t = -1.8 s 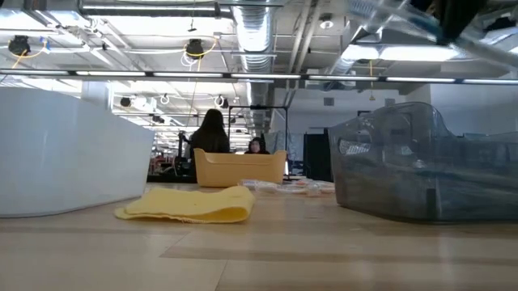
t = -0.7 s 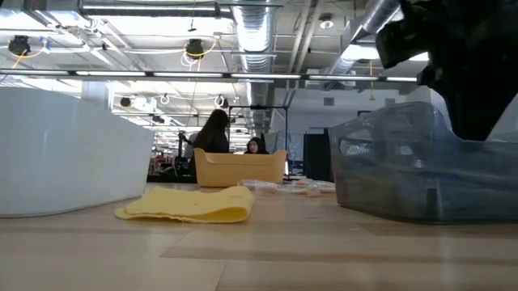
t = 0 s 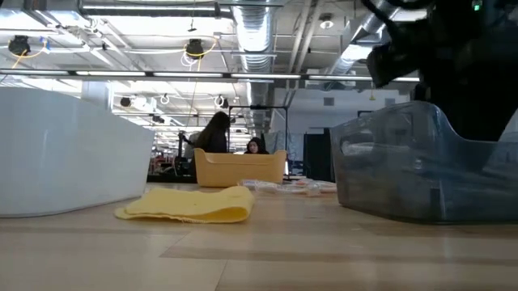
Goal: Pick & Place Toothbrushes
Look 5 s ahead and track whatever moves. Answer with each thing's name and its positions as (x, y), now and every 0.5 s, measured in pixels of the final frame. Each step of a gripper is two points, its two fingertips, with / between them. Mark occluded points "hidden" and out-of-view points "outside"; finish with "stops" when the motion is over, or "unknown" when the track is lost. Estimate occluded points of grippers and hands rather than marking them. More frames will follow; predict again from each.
robot's right gripper: (472, 168)/(460, 165) (401, 83)/(399, 92) (342, 101)/(357, 105) (328, 139)/(342, 141) (315, 143)/(327, 148) (331, 140)/(333, 148) (336, 154)/(359, 159) (342, 177)/(367, 182) (354, 185)/(360, 185) (365, 184)/(365, 184) (390, 191)/(390, 191)

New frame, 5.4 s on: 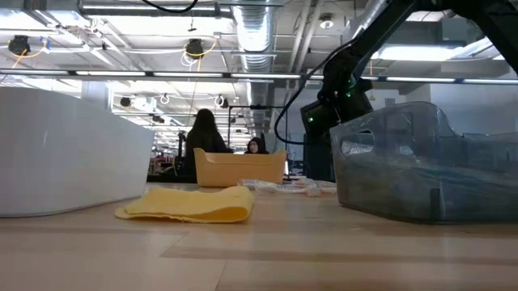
orange toothbrush in clear wrapper: (316, 187) (316, 187) (319, 187) (319, 187) (319, 187) (321, 188) (323, 187) (319, 173) (312, 151) (263, 83) hidden
red toothbrush in clear wrapper: (298, 188) (298, 188) (298, 188) (298, 188) (298, 188) (298, 188) (306, 189) stops
robot's right gripper: (394, 194)/(394, 194) (351, 190)/(351, 190) (329, 177)/(331, 177) (315, 177)/(337, 179) (312, 179)/(338, 182) (324, 191)/(348, 192) (342, 193)/(345, 193) (357, 185)/(358, 185) (325, 160)/(325, 160) (259, 85)/(259, 85) outside

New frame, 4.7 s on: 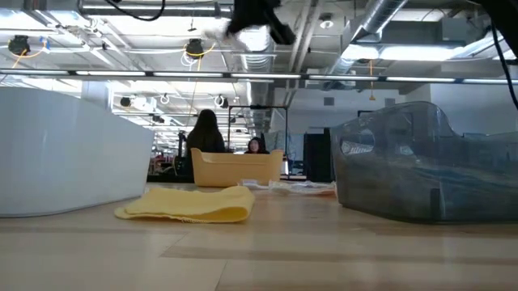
orange toothbrush in clear wrapper: (231, 40) hidden hidden (69, 15) (78, 47) (100, 61) (125, 68) (138, 75) (136, 80) hidden hidden
white plastic bin: (71, 152) (71, 152) (71, 152) (71, 152) (71, 152) (76, 152) (82, 152) (88, 152) (94, 153) stops
folded yellow cloth: (189, 205) (189, 205) (189, 205) (189, 205) (189, 205) (195, 204) (203, 204) (209, 204) (213, 204) stops
robot's left gripper: outside outside (13, 47)/(14, 41) outside outside outside outside (29, 147)/(29, 147) (69, 146)/(69, 146) (80, 125)/(80, 125) (72, 132)/(72, 132)
robot's right gripper: (229, 43)/(229, 43) outside outside (113, 20)/(113, 20) (129, 66)/(129, 66) (138, 74)/(138, 74) (147, 79)/(147, 79) (152, 73)/(152, 73) (157, 76)/(157, 76) (159, 81)/(159, 81) (135, 107)/(135, 107)

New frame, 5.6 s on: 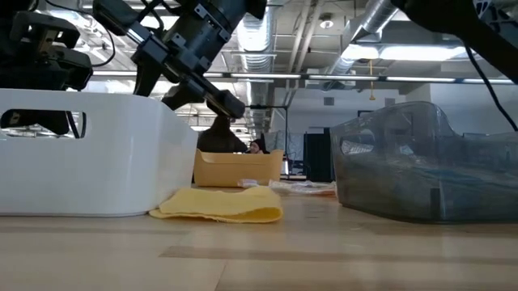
robot's left gripper: (68, 132)/(68, 132) (70, 131)/(70, 131) (85, 103)/(85, 102) (125, 1)/(125, 0) outside (168, 1)/(168, 1) (171, 4)/(171, 4) (171, 2)/(171, 2) outside stops
robot's right gripper: (136, 125)/(144, 130) (112, 66)/(149, 98) (199, 17)/(216, 40) (294, 48)/(292, 55) (300, 81)/(296, 86) (379, 130)/(373, 136) (361, 157)/(345, 159) (334, 166)/(321, 164) (347, 187)/(335, 186) (340, 186)/(330, 185) (336, 187)/(325, 186)

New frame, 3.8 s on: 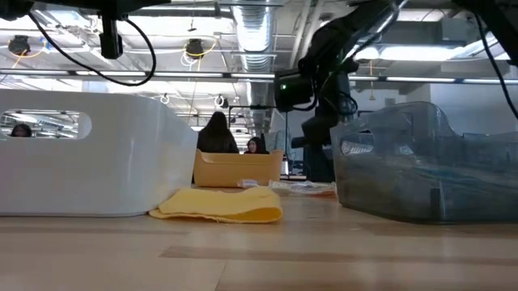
red toothbrush in clear wrapper: (309, 189) (309, 189) (309, 189) (309, 189) (309, 189) (307, 189) (289, 166) (268, 138) (251, 117) (234, 96) (217, 47)
robot's left gripper: outside outside outside outside outside outside outside outside outside (178, 11)/(178, 11) (187, 47)/(187, 47)
robot's right gripper: (351, 185)/(337, 185) (345, 185)/(335, 185) (334, 187)/(324, 185) (335, 188)/(324, 187) (342, 196)/(331, 195) (335, 196)/(332, 195) (323, 178)/(323, 178) (279, 130)/(279, 130) (265, 106)/(265, 106) (253, 96)/(253, 96) (225, 48)/(225, 48)

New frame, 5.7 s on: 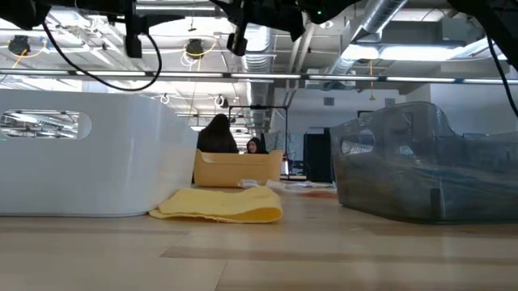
red toothbrush in clear wrapper: (187, 5) (181, 3) (174, 3) hidden hidden hidden hidden hidden hidden hidden hidden
robot's left gripper: (186, 16)/outside (181, 10)/outside (183, 11)/outside (183, 8)/outside outside outside outside outside outside outside outside
robot's right gripper: outside outside outside (200, 2)/(200, 2) outside outside outside outside outside outside outside

